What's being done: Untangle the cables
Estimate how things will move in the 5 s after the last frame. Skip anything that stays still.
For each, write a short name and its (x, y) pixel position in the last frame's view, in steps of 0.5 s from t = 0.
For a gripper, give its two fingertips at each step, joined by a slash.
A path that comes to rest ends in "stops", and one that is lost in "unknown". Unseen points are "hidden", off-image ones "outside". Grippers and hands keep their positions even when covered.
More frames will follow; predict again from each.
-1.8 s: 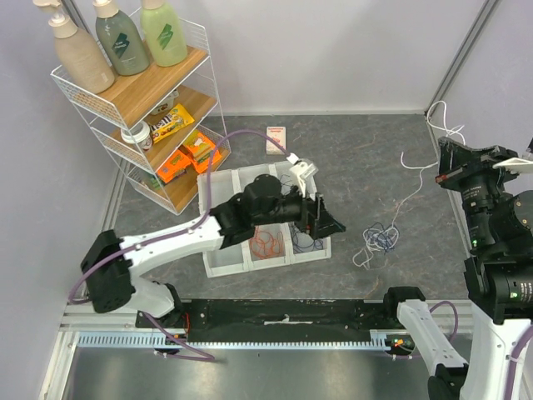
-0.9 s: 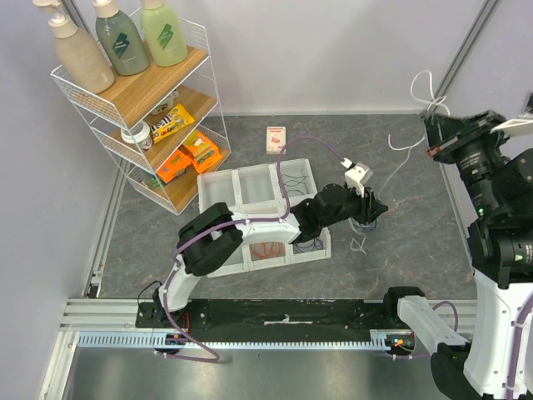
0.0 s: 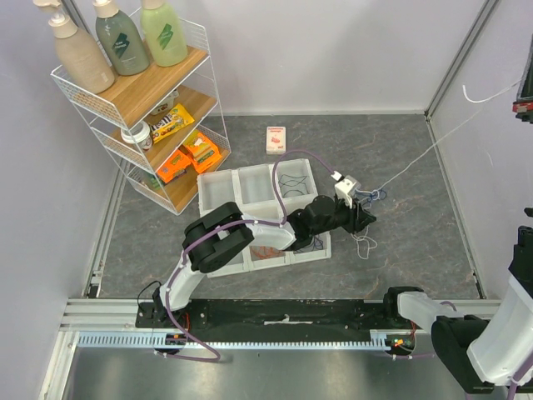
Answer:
blue cable: (370, 198) (357, 192) (349, 197) (347, 206) (344, 221) (345, 219) (333, 223) (320, 222) (308, 221) (300, 220) (282, 218)
long white cable: (446, 136) (441, 150) (436, 155) (432, 163) (434, 164) (403, 199) (373, 237) (366, 249) stops
short white cable: (362, 238) (360, 234) (359, 233) (362, 239) (362, 240) (354, 233) (350, 230) stops
robot's left gripper: (370, 214)/(375, 217) (372, 212)/(372, 212) (372, 208)/(373, 209) (361, 227)/(365, 230) (360, 215)/(374, 227) (358, 225)/(358, 225) (336, 210)/(336, 210) (307, 214)/(307, 214) (303, 224)/(303, 224) (298, 222)/(298, 222) (257, 194)/(257, 194)
robot's right gripper: outside outside outside (494, 77)/(494, 77) (484, 85)/(484, 85) (461, 124)/(461, 124) (373, 209)/(398, 218) (325, 210)/(336, 199) (302, 229)/(304, 217) (299, 220)/(299, 220) (316, 215)/(316, 215)

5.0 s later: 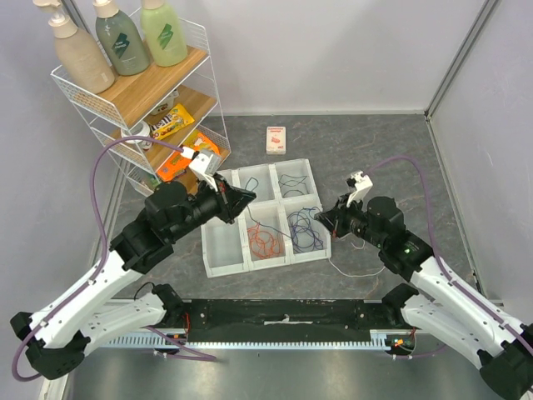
blue cable: (281, 218) (276, 207) (270, 191) (263, 184) (256, 189) (256, 196) stops
long white cable: (363, 251) (361, 251) (361, 251) (361, 251) (361, 251) (361, 251) (361, 251) (367, 244) (367, 224) (367, 203) (381, 166)
robot's left gripper: (254, 193)/(254, 193) (258, 181)/(258, 181) (243, 180)/(268, 181) (211, 188)/(237, 189) (237, 156)/(261, 161) (246, 155)/(270, 163) (226, 148)/(252, 156) (235, 153)/(260, 162) (247, 159)/(270, 168) (280, 176)/(291, 185) (327, 197)/(341, 215)
robot's right gripper: (316, 215)/(316, 215) (292, 198)/(292, 198) (278, 173)/(278, 173) (260, 164)/(260, 164) (251, 170)/(251, 170) (262, 195)/(277, 190) (354, 204)/(375, 210) (394, 230)/(410, 243) (385, 224)/(385, 224) (391, 169)/(391, 169) (434, 114)/(434, 114)

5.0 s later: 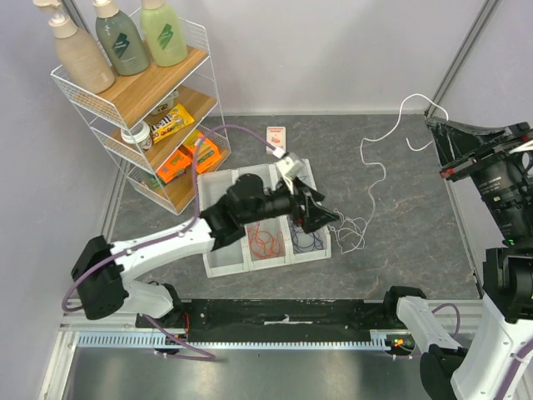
long white cable: (381, 167) (383, 161) (382, 163) (362, 177) (349, 182) (347, 185) (346, 185) (339, 191) (329, 203) (321, 216) (322, 207)
short white cable: (348, 230) (348, 229) (346, 228) (336, 256) (313, 263) (310, 264) (309, 265) (302, 265) (305, 240) stops
robot's left gripper: (324, 196)/(338, 213) (375, 188)/(389, 205) (394, 188)/(394, 188) (382, 135)/(382, 135) (375, 130)/(375, 130) (372, 130)/(372, 130) (372, 131)/(372, 131) (362, 136)/(364, 139) (289, 179)/(310, 198) (286, 212)/(289, 216) (305, 224)/(308, 230)
robot's right gripper: (433, 116)/(433, 116) (437, 93)/(437, 93) (427, 112)/(427, 112) (383, 166)/(403, 174) (345, 215)/(362, 218) (326, 239)/(336, 234) (315, 243)/(321, 233) (305, 232)/(305, 232) (315, 205)/(315, 205) (318, 204)/(318, 204) (320, 204)/(320, 204)

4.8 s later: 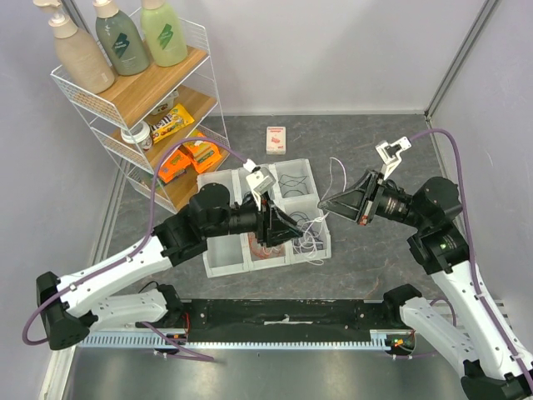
long white cable: (322, 212) (323, 198) (338, 185) (386, 177) (412, 178) (394, 179) (377, 188) (375, 191) (373, 194) (370, 198) (373, 202)
short white cable: (308, 242) (299, 231) (291, 221) (285, 217) (264, 244) (258, 241) (231, 233) (228, 242) (226, 247) stops
robot's left gripper: (297, 223)/(302, 232) (311, 228)/(311, 228) (272, 200)/(272, 200) (268, 203)/(268, 203) (268, 236)/(268, 236) (258, 219)/(258, 219) (229, 211)/(229, 211) (222, 218)/(222, 218) (212, 229)/(223, 228) (217, 219)/(242, 219) (269, 185)/(292, 197)
robot's right gripper: (320, 203)/(320, 203) (321, 203)/(321, 203) (340, 171)/(340, 171) (451, 137)/(451, 137) (516, 112)/(516, 112) (393, 182)/(393, 182) (383, 180)/(383, 180) (381, 184)/(381, 184) (378, 188)/(378, 188) (378, 190)/(378, 190) (378, 202)/(378, 202)

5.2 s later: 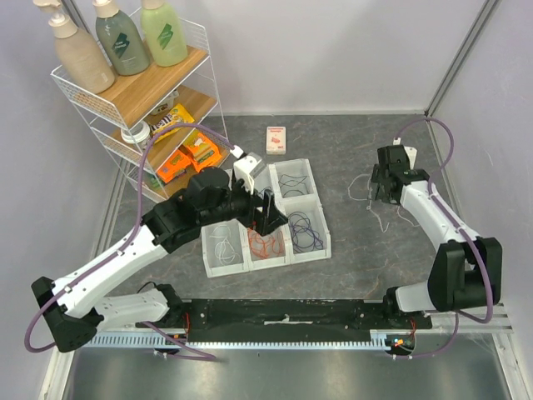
long white cable: (377, 203) (374, 201) (365, 203) (357, 207) (358, 204) (356, 186) (330, 134) (260, 165) (221, 175) (210, 166) (210, 187)
robot's left gripper: (266, 203)/(286, 218) (261, 205)/(280, 222) (263, 205)/(282, 222) (259, 202)/(279, 217) (244, 192)/(267, 202) (229, 185)/(254, 194) (209, 179)/(235, 187) (164, 179)/(191, 180) (154, 181)/(181, 179) stops
robot's right gripper: (381, 198)/(407, 203) (383, 199)/(408, 205) (362, 192)/(377, 197) (353, 192)/(353, 192) (368, 184)/(368, 184) (360, 153)/(360, 153) (337, 88)/(337, 88) (224, 130)/(224, 130) (195, 133)/(195, 133) (191, 107)/(191, 107) (189, 162)/(189, 162)

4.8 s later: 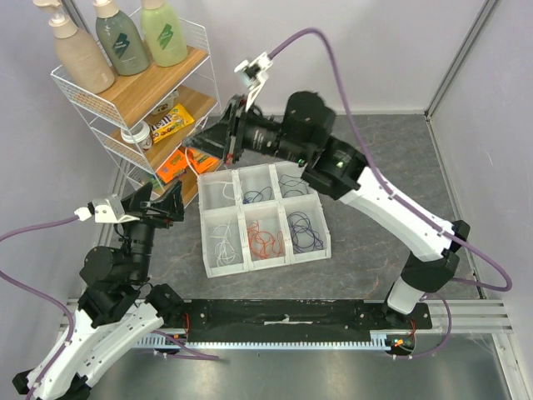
long white cable: (209, 178) (213, 205) (218, 231) (222, 253) (222, 254) (223, 254) (219, 245) (213, 245) stops
robot's right gripper: (185, 139)/(185, 139) (199, 187)/(199, 187) (210, 229)/(210, 229) (227, 249)/(227, 249) (231, 259)/(231, 259) (240, 270)/(240, 270) (232, 240)/(232, 240) (222, 234)/(223, 234) (214, 253)/(229, 239) (205, 289)/(221, 276) (204, 283)/(218, 284)

